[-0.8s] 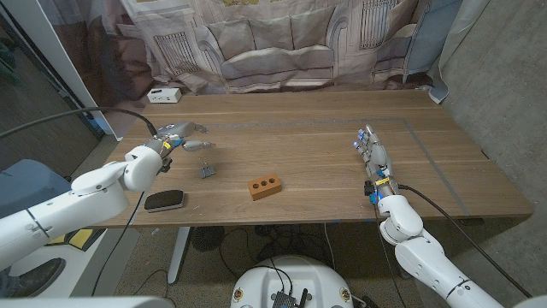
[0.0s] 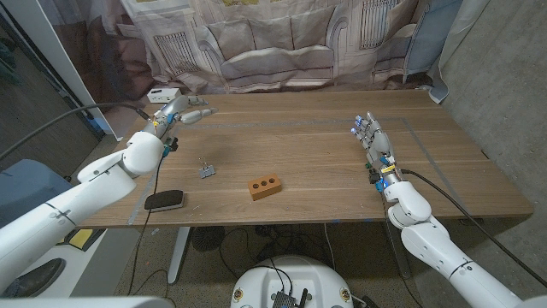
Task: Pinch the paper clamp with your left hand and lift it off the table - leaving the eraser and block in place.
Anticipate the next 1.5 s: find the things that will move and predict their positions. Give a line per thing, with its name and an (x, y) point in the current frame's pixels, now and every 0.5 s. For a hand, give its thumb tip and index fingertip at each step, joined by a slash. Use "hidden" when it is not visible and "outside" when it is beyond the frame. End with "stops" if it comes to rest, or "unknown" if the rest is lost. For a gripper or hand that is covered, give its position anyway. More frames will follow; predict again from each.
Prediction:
left robot hand: (216, 110)/(208, 104) (218, 103)/(210, 100) (219, 94)/(213, 96) (214, 86)/(217, 94)
right robot hand: (368, 112)/(358, 117) (367, 104)/(358, 110) stops

